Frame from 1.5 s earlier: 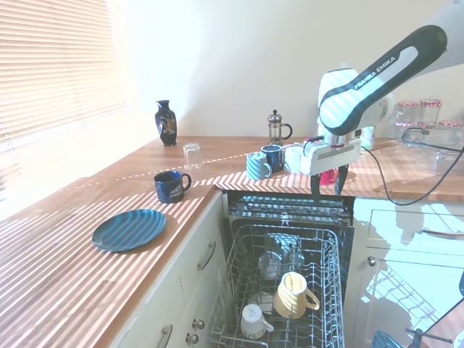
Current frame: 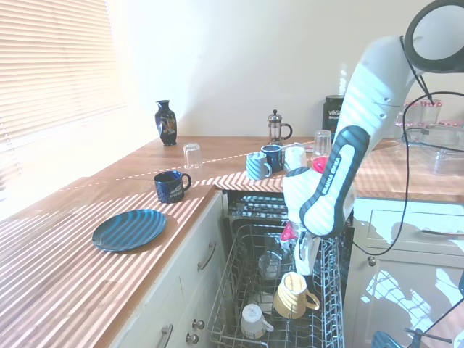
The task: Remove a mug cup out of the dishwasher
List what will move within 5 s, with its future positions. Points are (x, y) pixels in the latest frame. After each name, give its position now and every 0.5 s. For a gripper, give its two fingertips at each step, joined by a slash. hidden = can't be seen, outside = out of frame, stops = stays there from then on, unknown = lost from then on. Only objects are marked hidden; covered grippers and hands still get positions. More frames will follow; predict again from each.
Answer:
yellow mug: (294, 296) (294, 296) (293, 296) (291, 296) (290, 295) (290, 295) (288, 295) (287, 287) (281, 263) (280, 224) (283, 194)
gripper: (317, 273)/(312, 291) (313, 283)/(311, 303) (304, 286)/(302, 305) (303, 291)/(300, 311) (305, 294)/(302, 313) (304, 301)/(303, 310) (303, 305)/(302, 308) (301, 299)/(301, 300) (295, 267)/(295, 268) (294, 229)/(294, 230) (296, 191)/(295, 192)

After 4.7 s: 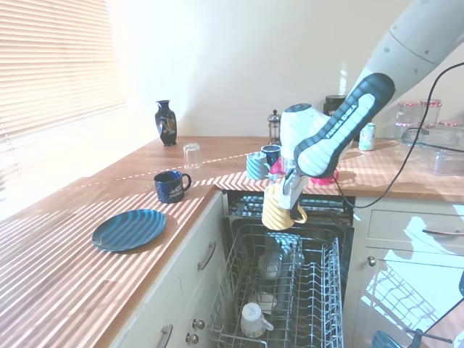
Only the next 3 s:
yellow mug: (281, 207) (285, 185) (289, 167) (293, 166) stops
gripper: (296, 212)/(295, 213) (296, 183)/(295, 184) (301, 174)/(300, 175) (304, 175)/(303, 176) (307, 175)/(305, 176) (311, 170)/(305, 174) (315, 153)/(303, 160)

